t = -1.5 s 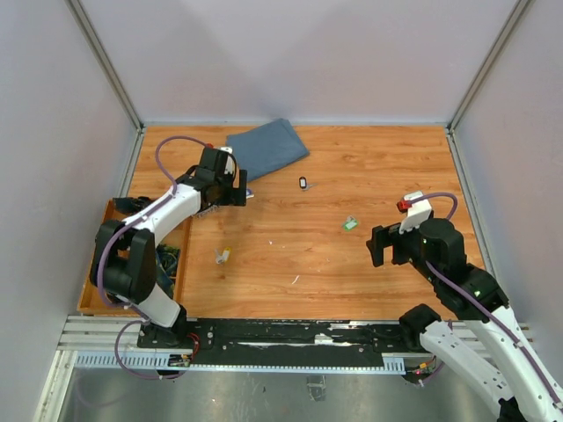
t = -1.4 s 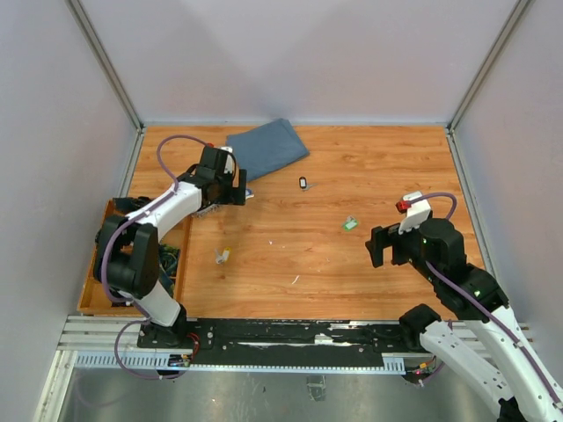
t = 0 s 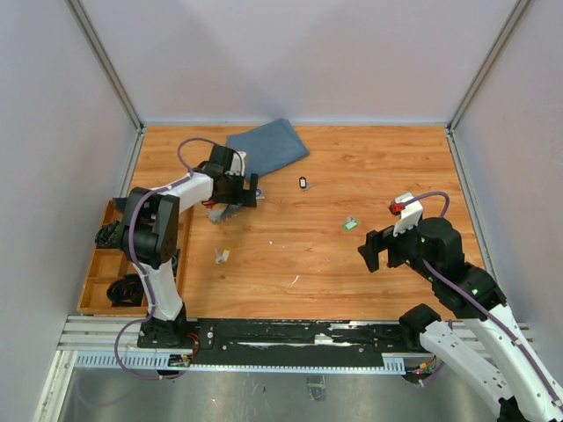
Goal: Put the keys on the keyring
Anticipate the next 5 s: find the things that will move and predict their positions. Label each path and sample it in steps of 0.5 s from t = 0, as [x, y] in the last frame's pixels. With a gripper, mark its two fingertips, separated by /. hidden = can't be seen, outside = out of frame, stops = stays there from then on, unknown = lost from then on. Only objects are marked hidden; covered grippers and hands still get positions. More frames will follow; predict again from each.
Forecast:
metal keyring holder with red handle: [223, 207] [277, 245] [294, 259] [296, 258] [297, 255] [298, 253] [297, 256] [292, 266] [288, 273] stops
key with blue tag: [258, 194] [301, 221] [318, 231] [318, 231] [319, 231] [321, 230] [320, 233] [315, 241] [312, 245] stops
robot's left gripper: [232, 204]/[256, 206] [283, 239]/[307, 249] [280, 262]/[304, 275] [266, 243]/[288, 251] [270, 241]/[286, 249] [274, 243]/[290, 252] [282, 248]/[289, 252] [268, 267]/[275, 271] [266, 264]/[279, 271] [284, 257]/[291, 261] [287, 257]/[293, 260]
robot's right gripper: [360, 247]/[390, 233] [363, 244]/[394, 231] [364, 243]/[396, 231] [352, 246]/[373, 240] [334, 246]/[351, 243] [335, 248]/[352, 245] [336, 249]/[353, 245] [333, 256]/[345, 253] [326, 256]/[334, 255] [310, 264]/[318, 264] [301, 266]/[308, 266]

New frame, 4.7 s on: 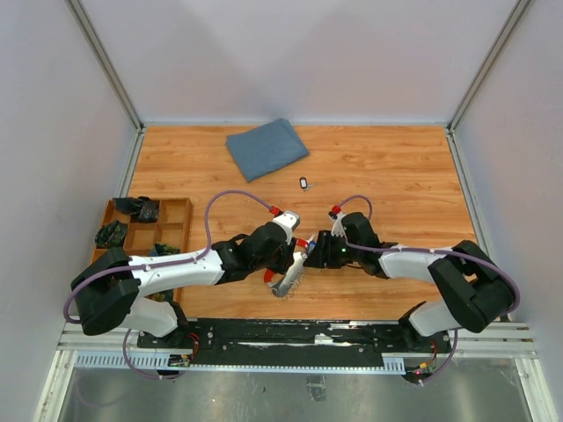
metal keyring holder with red handle: [287, 273] [287, 273] [287, 272] [299, 262] [317, 247] [325, 243] stops
robot's left gripper: [287, 257]/[293, 261] [287, 258]/[292, 260] [287, 257]/[291, 260] [283, 251]/[288, 253] [273, 234]/[281, 237] [269, 228]/[276, 231] [267, 227]/[274, 231] [275, 231]/[287, 245] [275, 225]/[289, 243] [271, 189]/[289, 210] [287, 202]/[303, 232]
robot's right gripper: [304, 264]/[312, 264] [301, 268]/[308, 268] [302, 265]/[304, 266] [309, 256]/[310, 255] [324, 236]/[325, 236] [329, 233]/[329, 233] [328, 239]/[328, 239] [327, 238]/[327, 238] [324, 228]/[324, 228] [325, 228]/[325, 227] [329, 231]/[329, 231]

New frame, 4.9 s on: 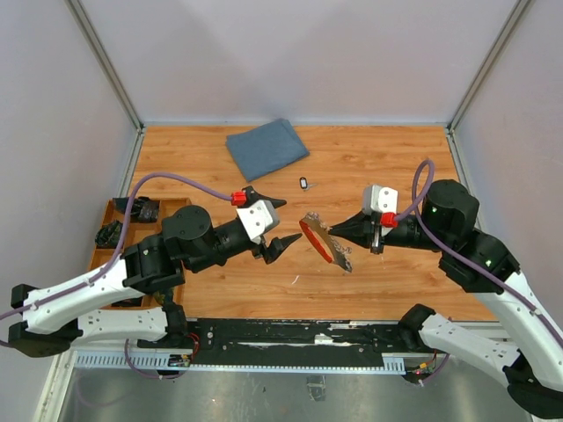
metal keyring holder with red handle: [325, 242] [328, 252] [326, 243] [322, 231] [319, 230] [315, 231] [312, 234] [308, 238] [305, 241] stops
robot's left gripper: [286, 202]/[302, 232] [301, 205]/[313, 234] [278, 205]/[301, 229] [282, 215]/[307, 224] [297, 222]/[315, 225] [309, 222]/[317, 223] [308, 222]/[313, 223] [300, 222]/[306, 225] [300, 228]/[306, 231] stops
robot's right gripper: [328, 230]/[328, 230] [330, 239]/[330, 238] [331, 229]/[331, 228] [327, 214]/[327, 214] [323, 213]/[323, 212] [320, 214]/[320, 214] [318, 222]/[323, 209] [332, 222]/[338, 208] [322, 233]/[326, 222] [310, 229]/[315, 218] [318, 227]/[323, 216]

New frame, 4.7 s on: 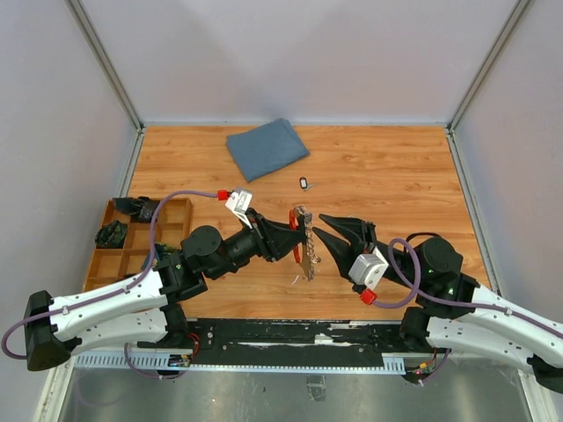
metal keyring holder with red handle: [304, 241] [304, 244] [305, 245] [305, 245] [306, 245] [303, 240] [295, 233] [291, 230] stops
robot's left gripper: [300, 229]/[305, 232] [302, 231]/[307, 235] [302, 231]/[307, 235] [303, 232]/[308, 235] [304, 233]/[309, 236] [300, 232]/[306, 235] [285, 222]/[293, 223] [281, 220]/[289, 222] stops
robot's right gripper: [313, 226]/[318, 216] [314, 228]/[319, 217] [310, 225]/[315, 215] [311, 225]/[316, 214] [316, 224]/[321, 214] [322, 224]/[328, 212] [311, 226]/[323, 202] [299, 223]/[312, 198] [303, 213]/[318, 187] [286, 220]/[299, 193] [306, 200]/[325, 177]

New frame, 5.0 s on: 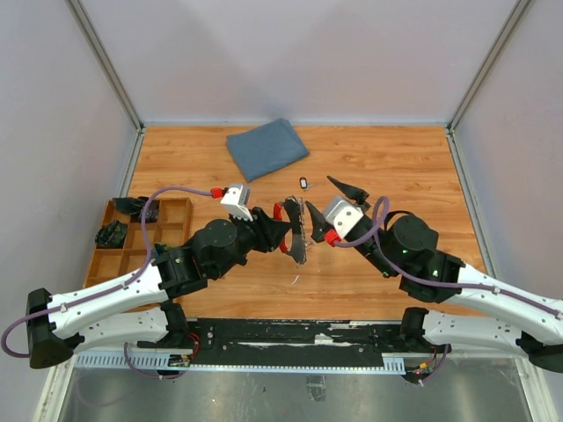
metal keyring holder with red handle: [292, 229] [296, 237] [301, 247] [300, 244] [299, 243] stops
key with blue tag: hidden hidden [311, 227] [307, 222] [306, 222] stops
robot's left gripper: [281, 221]/[289, 222] [288, 224]/[295, 226] [302, 235]/[306, 240] [301, 229]/[305, 234] [301, 228]/[304, 233] stops
robot's right gripper: [307, 200]/[326, 177] [326, 218]/[335, 201] [314, 237]/[317, 227] [310, 234]/[312, 226] [303, 238]/[307, 226] [311, 235]/[315, 224] [304, 238]/[307, 226] [299, 237]/[303, 225] [299, 239]/[302, 229] [298, 238]/[301, 230] [299, 232]/[300, 230]

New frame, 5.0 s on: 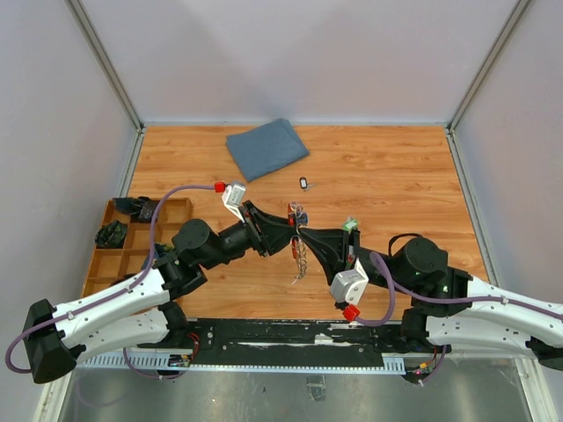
key with blue tag: [304, 219] [304, 218] [309, 220] [320, 227] [314, 224] [311, 225] [310, 226] [309, 227] [316, 230] [325, 230] [322, 224]
robot's left gripper: [299, 225]/[303, 229] [299, 225]/[303, 229] [299, 226]/[303, 230] [299, 228]/[303, 232] [300, 229]/[304, 233] [300, 228]/[304, 232] [301, 231]/[305, 236] [304, 234]/[309, 239] [295, 228]/[300, 234] [285, 224]/[292, 237] [277, 219]/[283, 230]
robot's right gripper: [299, 233]/[300, 230] [303, 229]/[303, 226] [309, 227]/[309, 227] [315, 236]/[315, 235] [306, 233]/[306, 232] [303, 231]/[303, 230] [307, 241]/[308, 241] [302, 240]/[303, 240] [310, 235]/[310, 234] [313, 239]/[313, 238] [307, 234]/[308, 234]

